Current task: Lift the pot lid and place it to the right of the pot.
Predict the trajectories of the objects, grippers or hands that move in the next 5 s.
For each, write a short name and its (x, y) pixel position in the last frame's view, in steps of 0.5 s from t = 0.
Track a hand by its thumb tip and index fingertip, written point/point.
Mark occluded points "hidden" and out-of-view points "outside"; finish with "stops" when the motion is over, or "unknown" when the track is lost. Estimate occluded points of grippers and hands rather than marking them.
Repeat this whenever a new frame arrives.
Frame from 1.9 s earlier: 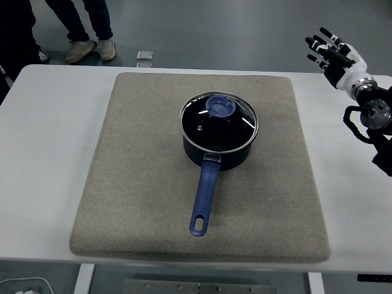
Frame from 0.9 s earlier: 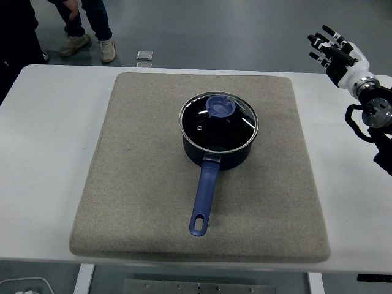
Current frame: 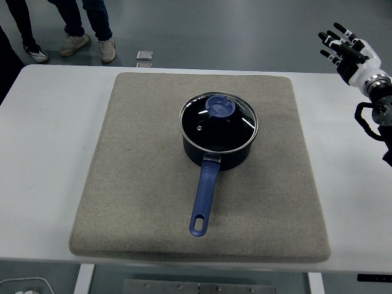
black and white robot hand: (324, 42)/(335, 24) (320, 41)/(331, 23) (327, 23)/(331, 1) (323, 9)/(329, 0) outside outside (325, 4)/(312, 0) (298, 19)/(279, 0) (288, 34)/(267, 0) (280, 42)/(260, 2) (279, 34)/(261, 2)

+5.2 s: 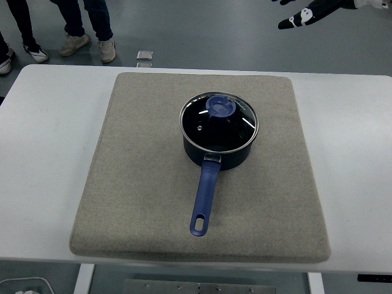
black and white robot hand: (279, 26)/(263, 0) (287, 43)/(267, 10) (283, 71)/(256, 35) (257, 92)/(224, 58) (251, 85)/(219, 48) (260, 89)/(226, 56) (250, 112)/(215, 83) (241, 119)/(203, 91) (237, 108)/(198, 79) (233, 106)/(196, 74) (229, 117)/(191, 87)

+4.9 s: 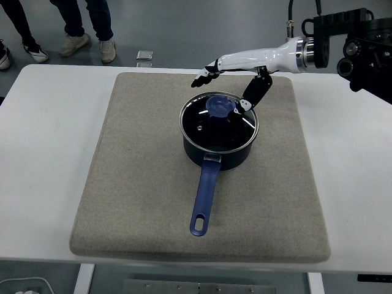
black and white robot hand: (229, 116)/(192, 86) (229, 121)/(190, 92) (226, 122)/(187, 93) (234, 72)/(192, 39) (246, 53)/(202, 20) (246, 79)/(203, 52) (241, 108)/(198, 83) (238, 120)/(195, 98) (234, 123)/(192, 101) (233, 125)/(192, 103) (234, 127)/(194, 103)

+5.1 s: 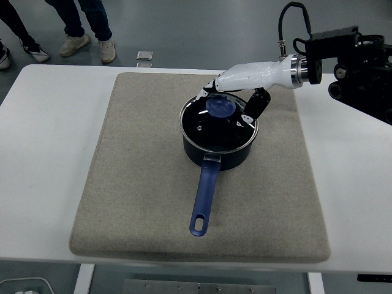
glass lid with blue knob: (219, 121) (219, 121) (219, 121) (219, 121) (219, 121) (221, 123) (223, 122) (223, 112) (241, 91) (266, 77) (285, 85)
black and white robot hand: (235, 127)/(194, 104) (237, 126)/(196, 102) (233, 127)/(193, 103) (235, 122)/(195, 100) (236, 122)/(199, 102) (234, 121)/(206, 107) (235, 119)/(208, 106) (234, 109)/(207, 96) (249, 89)/(226, 77) (273, 76)/(252, 63) (292, 83)/(271, 70)

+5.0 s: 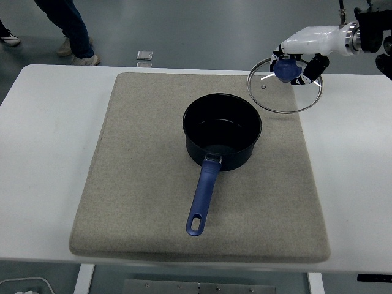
glass lid with blue knob: (285, 85) (302, 98) (312, 109) (306, 122) (299, 127) (293, 130) (291, 134) (287, 133) stops
black and white robot hand: (292, 83)/(271, 70) (308, 96)/(287, 84) (317, 107)/(298, 95) (312, 120)/(293, 109) (306, 124)/(287, 112) (300, 127)/(281, 115) (297, 132)/(279, 119) (297, 134)/(271, 106) (299, 123)/(271, 90) (292, 73)/(272, 44) (279, 6)/(279, 0)

